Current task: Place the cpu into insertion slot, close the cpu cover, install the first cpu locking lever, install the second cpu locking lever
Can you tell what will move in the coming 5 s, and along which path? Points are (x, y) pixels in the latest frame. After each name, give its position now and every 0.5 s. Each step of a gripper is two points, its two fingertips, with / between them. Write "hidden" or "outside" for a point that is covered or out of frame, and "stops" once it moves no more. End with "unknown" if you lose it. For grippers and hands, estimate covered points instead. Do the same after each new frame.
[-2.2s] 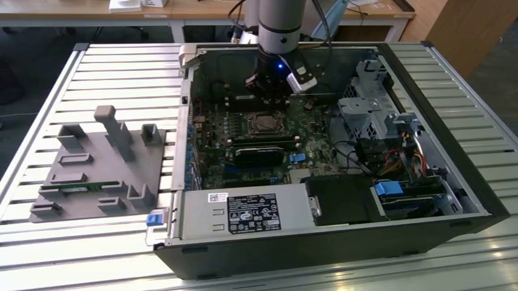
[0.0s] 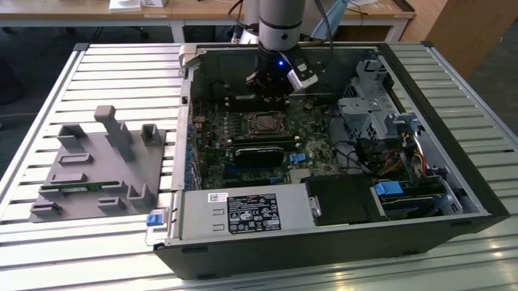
gripper: (271, 111)/(271, 111) (271, 111)/(271, 111) (271, 112)/(271, 112) (271, 112)/(271, 112) (271, 112)/(271, 112) (272, 113)/(271, 113) (272, 114)/(272, 114) (272, 116)/(272, 116) (273, 119)/(272, 119) (273, 121)/(273, 121) (274, 123)/(273, 123)

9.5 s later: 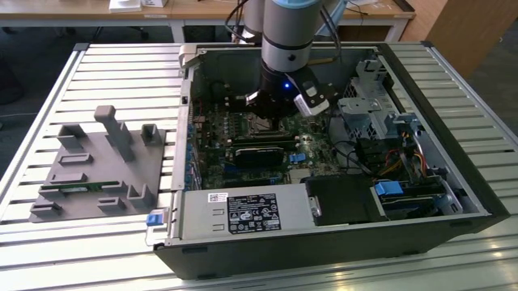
gripper: (273, 131)/(272, 131) (266, 131)/(266, 131) (265, 132)/(265, 132) (265, 132)/(265, 132) (262, 133)/(262, 133) (256, 134)/(256, 134) (256, 136)/(256, 136) (256, 136)/(255, 136) (254, 136)/(254, 136) stops

